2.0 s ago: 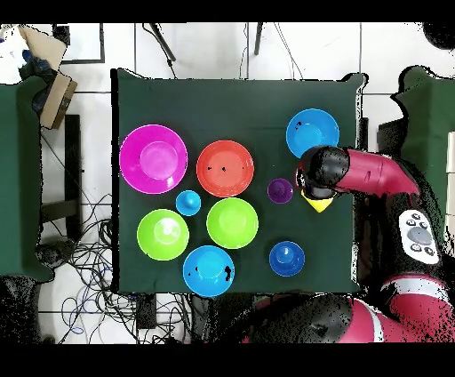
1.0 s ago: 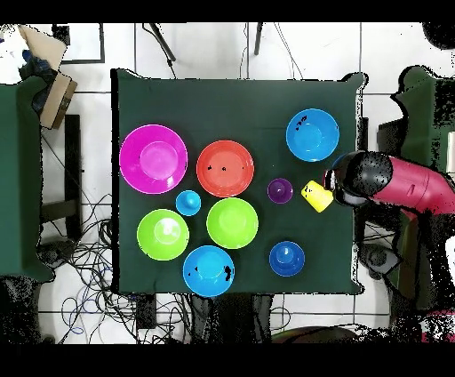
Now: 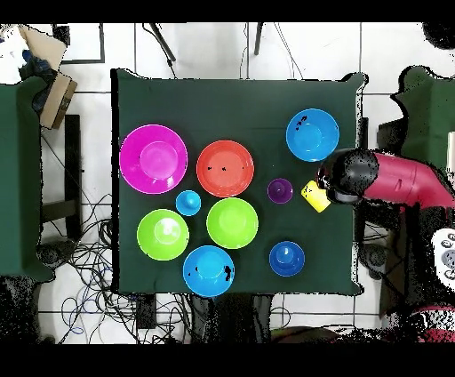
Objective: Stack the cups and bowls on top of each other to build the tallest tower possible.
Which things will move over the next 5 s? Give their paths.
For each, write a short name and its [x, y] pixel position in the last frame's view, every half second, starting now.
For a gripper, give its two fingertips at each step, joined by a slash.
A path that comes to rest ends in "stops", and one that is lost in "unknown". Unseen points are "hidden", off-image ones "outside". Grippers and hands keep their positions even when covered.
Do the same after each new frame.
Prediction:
gripper: [331, 180]/[346, 180] [326, 181]/[341, 181] [332, 182]/[348, 183] [334, 185]/[349, 186] [336, 186]/[351, 186] [335, 188]/[351, 189] [331, 193]/[347, 194] [329, 196]/[345, 196] [325, 197]/[341, 197] [324, 196]/[340, 196] [320, 192]/[335, 193]

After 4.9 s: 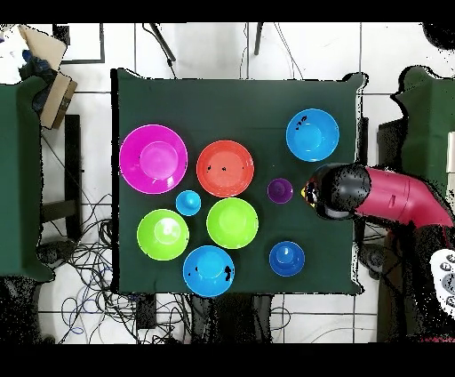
gripper: [321, 193]/[336, 194] [316, 190]/[332, 190] [310, 190]/[325, 190] [296, 194]/[311, 193] [291, 197]/[306, 197] stops

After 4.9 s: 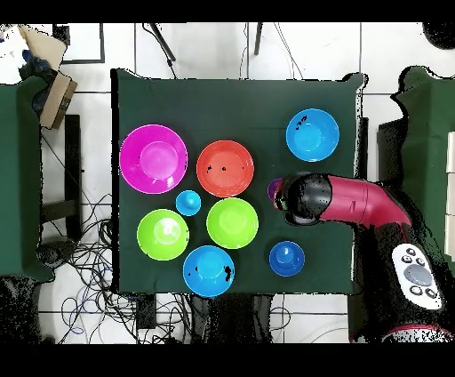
gripper: [289, 199]/[303, 198] [289, 199]/[304, 199] [285, 202]/[299, 202] [283, 206]/[297, 205] [282, 209]/[295, 208] [284, 212]/[298, 211] [287, 215]/[300, 214] [287, 217]/[300, 216] [289, 220]/[302, 218] [291, 222]/[304, 220] [289, 225]/[302, 223]

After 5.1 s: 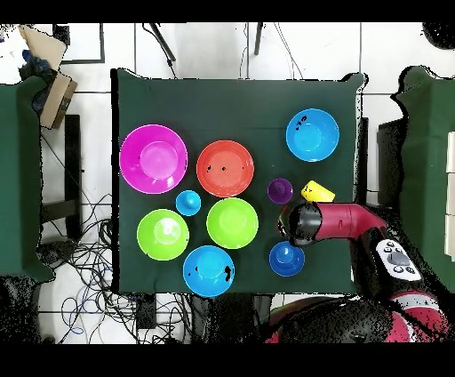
gripper: [288, 225]/[301, 223] [288, 227]/[300, 225] [290, 228]/[302, 226] [290, 228]/[302, 226] [290, 228]/[302, 226] [294, 223]/[307, 221] [297, 220]/[310, 217] [299, 221]/[312, 218] [297, 221]/[310, 218] [295, 220]/[308, 218] [296, 215]/[310, 213]

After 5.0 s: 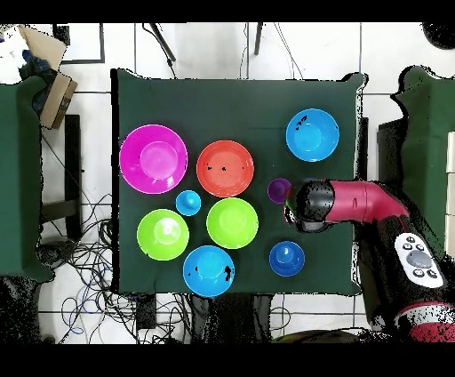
gripper: [296, 216]/[310, 214] [297, 212]/[311, 210] [298, 211]/[311, 209] [299, 206]/[313, 204] [300, 201]/[313, 199] [299, 201]/[313, 199] [295, 200]/[309, 197] [287, 197]/[301, 194] [286, 198]/[300, 195] [288, 199]/[301, 195] [291, 196]/[305, 192]

